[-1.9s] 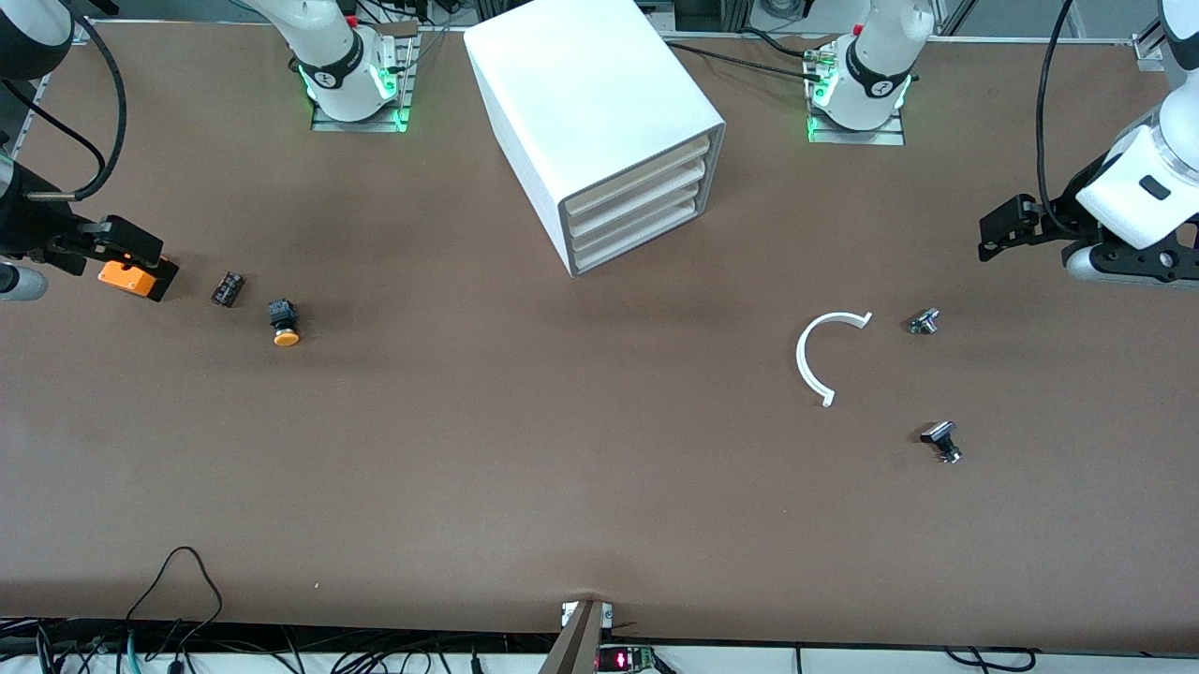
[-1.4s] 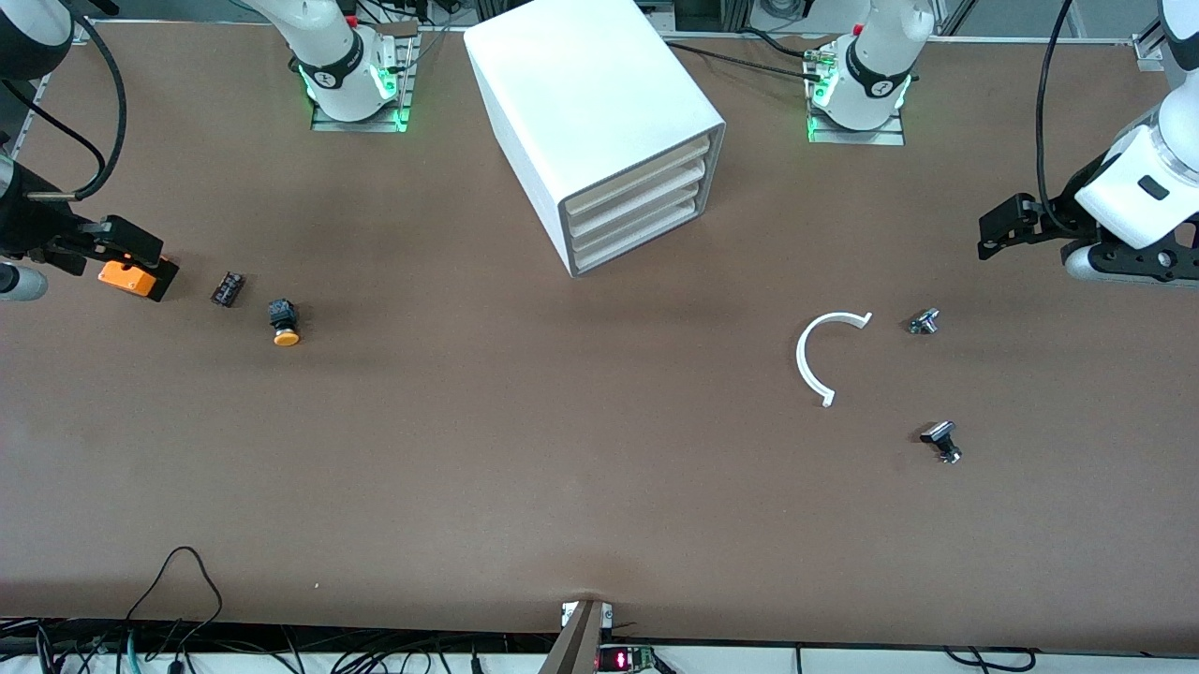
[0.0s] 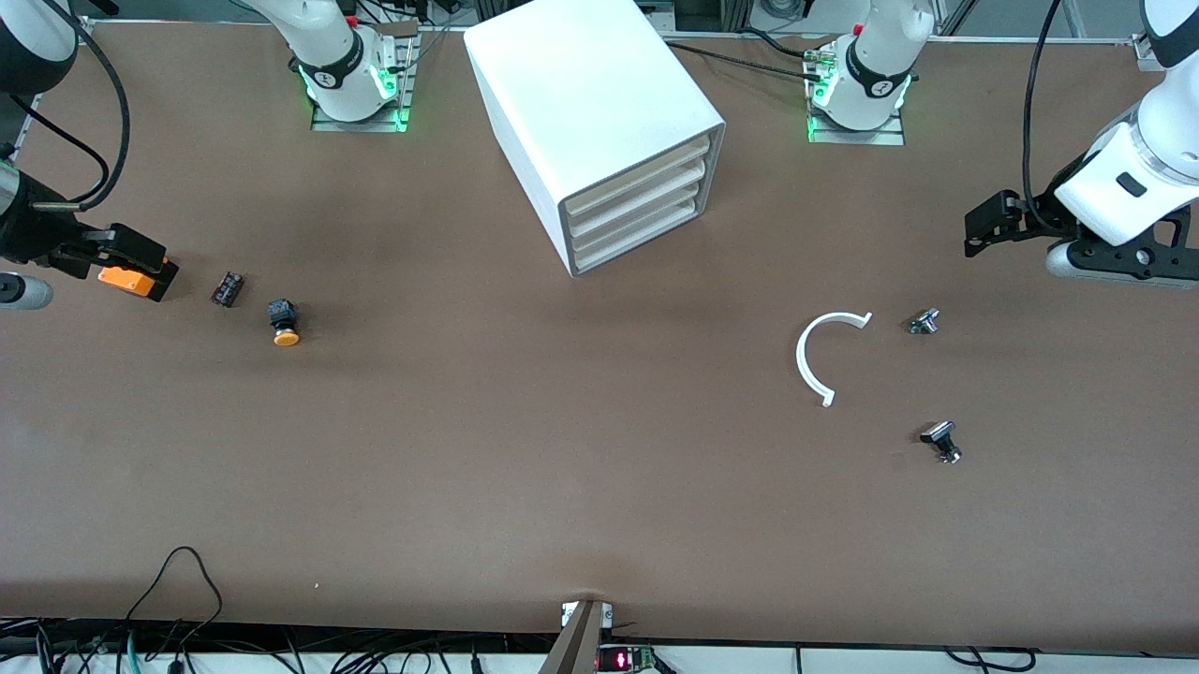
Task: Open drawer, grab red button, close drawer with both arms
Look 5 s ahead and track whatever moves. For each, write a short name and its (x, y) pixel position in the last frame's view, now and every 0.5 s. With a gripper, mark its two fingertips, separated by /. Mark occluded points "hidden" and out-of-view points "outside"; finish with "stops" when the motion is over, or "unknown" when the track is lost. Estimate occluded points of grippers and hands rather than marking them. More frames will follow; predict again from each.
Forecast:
white drawer: (607, 144) (607, 144) (607, 144) (607, 144) (607, 144) (607, 144) (607, 144) (607, 144) (615, 157) (643, 200) (672, 244)
robot's left gripper: (969, 250)/(1046, 258) (946, 271)/(1017, 278) (929, 254)/(993, 260) (838, 255)/(886, 261) (726, 236)/(762, 242) (684, 213)/(706, 229) (650, 183)/(664, 200) (642, 181)/(648, 188) (650, 197)/(653, 200) (688, 250)/(690, 253) (715, 283)/(718, 286)
robot's right gripper: (90, 272)/(164, 277) (96, 276)/(170, 280) (98, 276)/(172, 281) (98, 277)/(172, 281) (99, 277)/(173, 281) (131, 278)/(206, 278) (165, 288)/(237, 285) (205, 293)/(275, 287) (222, 290)/(291, 282) (258, 293)/(323, 268) (327, 288)/(382, 242)

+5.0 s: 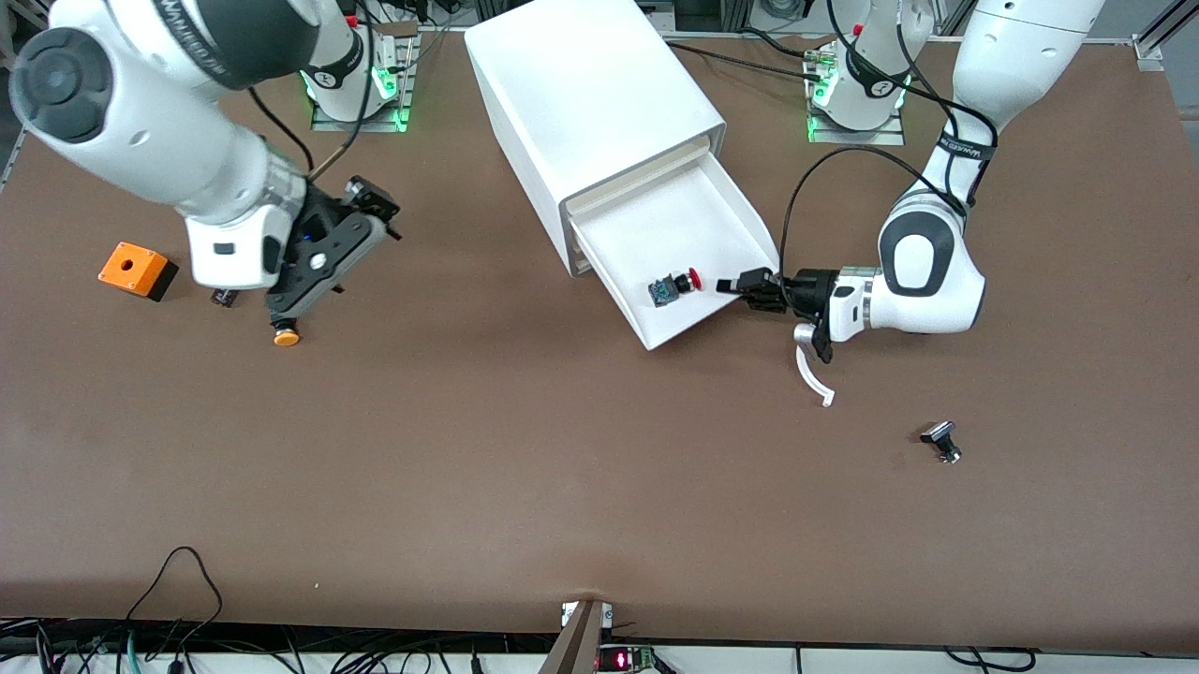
robot's left gripper: (716, 286)/(719, 290) (754, 321)/(779, 344) (866, 335)/(905, 365) (963, 292)/(1025, 324) (986, 230)/(1063, 241) (974, 247)/(1046, 245) (973, 262)/(1046, 260) (976, 262)/(1049, 261) (983, 264)/(1056, 262) stops
robot's right gripper: (334, 287)/(388, 240) (452, 272)/(490, 213) (587, 223)/(606, 164) (639, 234)/(641, 180) (659, 261)/(652, 212) (667, 296)/(656, 250) (656, 305)/(645, 257) (657, 308)/(647, 261) (665, 317)/(654, 272) (667, 316)/(658, 280) (667, 311)/(662, 290)

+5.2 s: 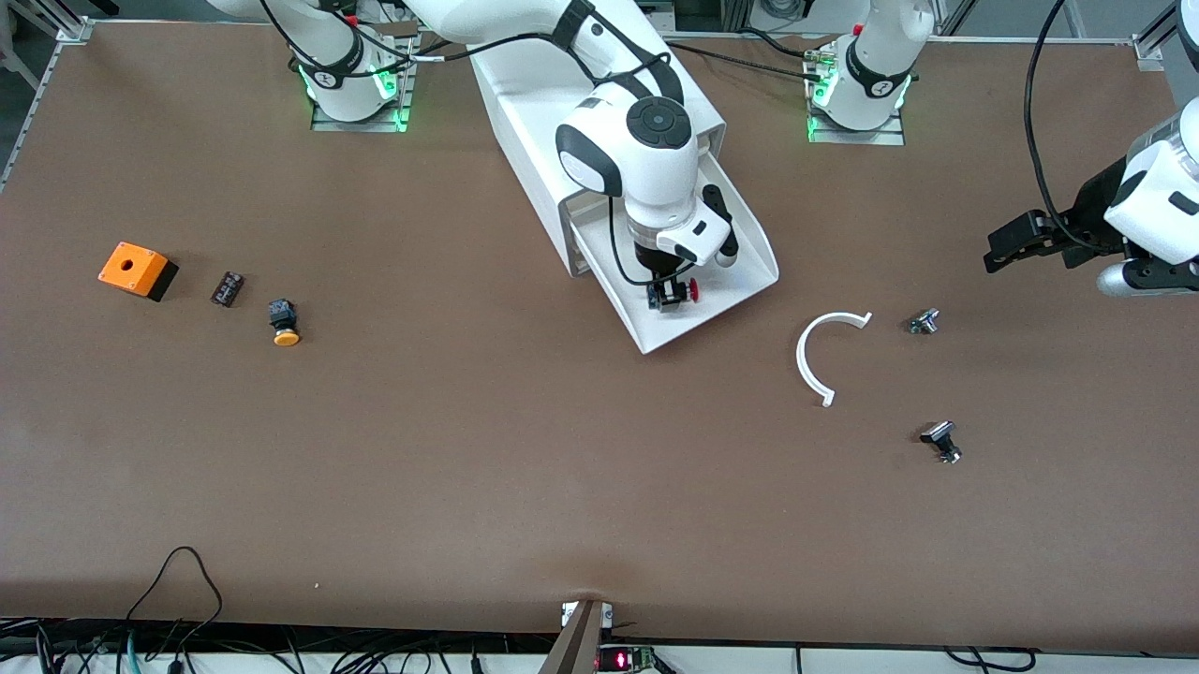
white drawer: (673, 249) (673, 249) (673, 249) (673, 249) (673, 249) (673, 249) (673, 249) (673, 249) (673, 249) (671, 246) (656, 223)
red push button: (673, 290) (661, 268) (621, 279) (546, 337) (475, 381) (432, 410) (399, 412) (357, 371) (347, 344) (363, 341) (363, 341)
robot's left gripper: (989, 266)/(1061, 262) (989, 266)/(1061, 262) (989, 266)/(1061, 262) (989, 264)/(1061, 261) (986, 266)/(1058, 263) (955, 290)/(1022, 286) (910, 299)/(974, 291) (800, 354)/(853, 335) (713, 356)/(758, 332) (705, 341)/(747, 315) (683, 307)/(727, 285)
robot's right gripper: (664, 309)/(659, 289) (656, 280)/(651, 258) (611, 283)/(617, 259) (523, 347)/(538, 323) (445, 383)/(467, 363) (408, 407)/(431, 390) (384, 415)/(406, 402) (334, 364)/(356, 356) (328, 334)/(350, 328) (348, 339)/(369, 332) (334, 345)/(377, 330)

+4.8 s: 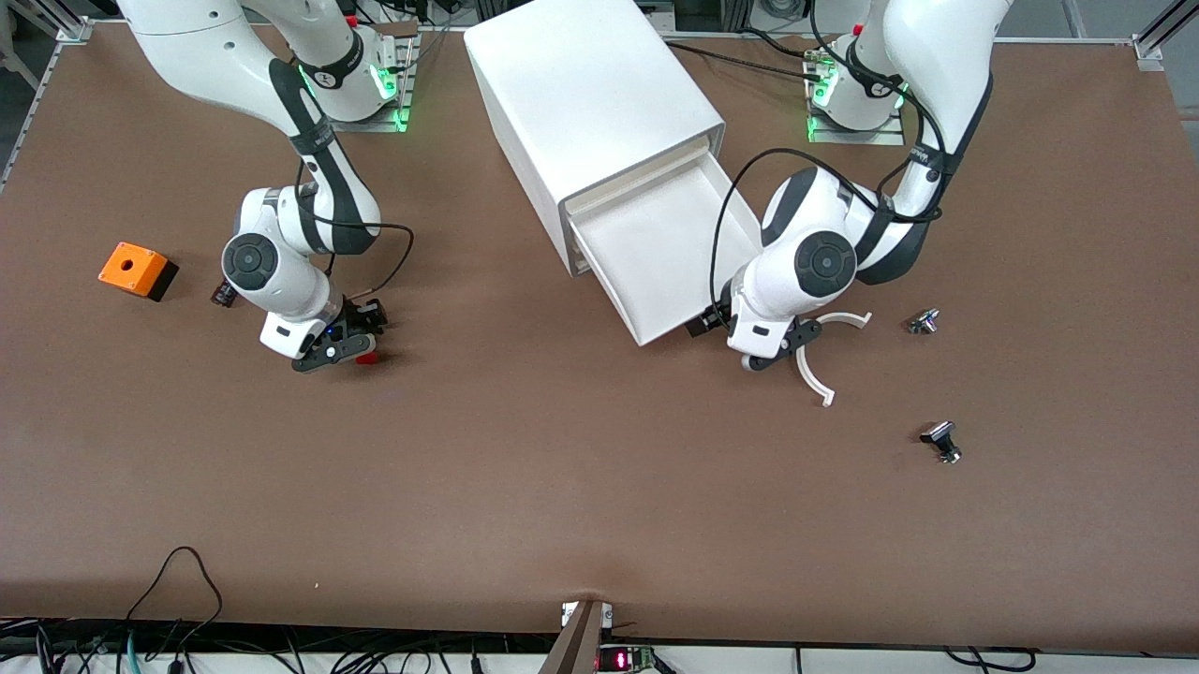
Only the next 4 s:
white drawer: (667, 241) (635, 189) (613, 154) (607, 144) stops
robot's left gripper: (694, 323)/(737, 298) (661, 272)/(707, 254) (633, 228)/(680, 216) (635, 228)/(682, 217) (704, 311)/(749, 293) (814, 338)/(864, 327) (964, 255)/(1030, 258) (980, 240)/(1055, 244) (978, 247)/(1053, 251)
robot's right gripper: (342, 341)/(375, 330) (318, 350)/(368, 332) (293, 344)/(347, 323) (230, 323)/(292, 302) (154, 302)/(222, 284) (123, 281)/(197, 268) (119, 283)/(193, 280) (83, 277)/(163, 274) (64, 268)/(149, 267)

